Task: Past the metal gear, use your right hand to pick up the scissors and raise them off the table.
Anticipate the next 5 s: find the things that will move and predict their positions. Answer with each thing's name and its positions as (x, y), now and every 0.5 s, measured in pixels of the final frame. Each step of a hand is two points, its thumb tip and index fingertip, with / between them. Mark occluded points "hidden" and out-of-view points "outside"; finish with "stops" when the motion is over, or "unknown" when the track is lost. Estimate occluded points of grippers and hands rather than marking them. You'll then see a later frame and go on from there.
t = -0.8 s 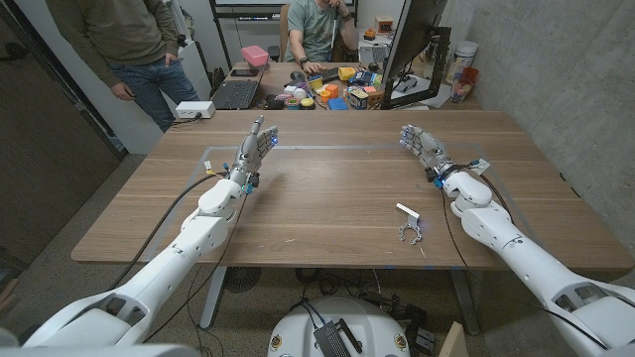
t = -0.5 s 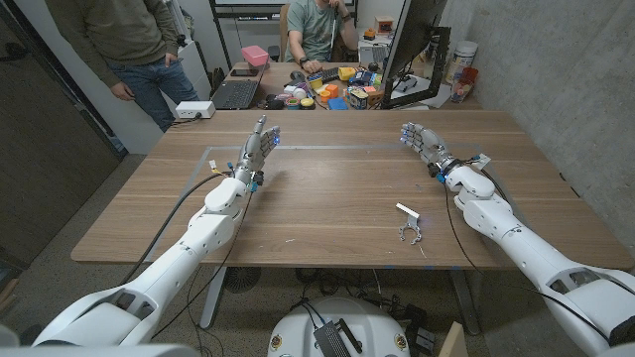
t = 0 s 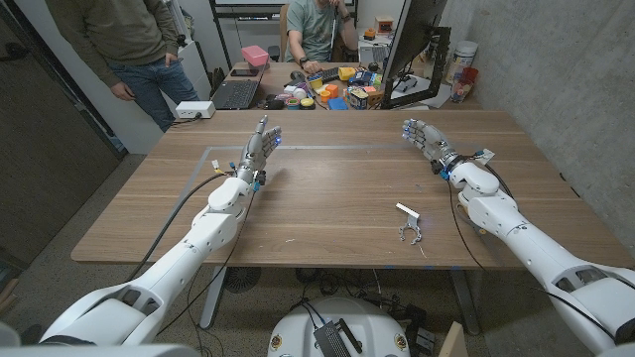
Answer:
left robot hand: (267, 116)/(280, 128) (269, 115)/(283, 128) (272, 115)/(287, 128) (276, 115)/(290, 128) (280, 115)/(294, 128) (282, 115)/(296, 128) (282, 115)/(296, 128) (283, 116)/(296, 129) (284, 117)/(297, 130) stops
right robot hand: (413, 120)/(405, 123) (419, 129)/(416, 126) (427, 145)/(426, 137) (437, 165)/(435, 151) (446, 185)/(443, 166) (453, 201)/(453, 180) (459, 205)/(458, 188) (463, 209)/(461, 195) (464, 213)/(462, 199) (462, 216)/(461, 203) (458, 219)/(458, 206)

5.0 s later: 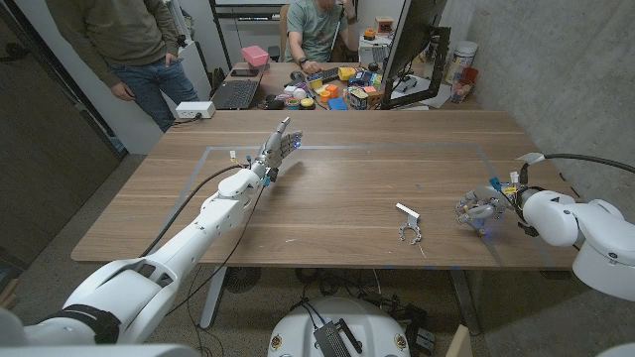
grey and orange scissors: (477, 226) (477, 226) (477, 226) (477, 225) (476, 223) (474, 220) (472, 217) (475, 216) (480, 215) (492, 203) (505, 175)
right robot hand: (458, 219)/(458, 206) (462, 222)/(462, 208) (463, 225)/(465, 209) (462, 227)/(465, 210) (461, 225)/(465, 208) (463, 223)/(463, 206) (465, 220)/(462, 204) (471, 219)/(464, 204) (478, 219)/(469, 205) (492, 203)/(478, 190) (507, 174)/(490, 162)

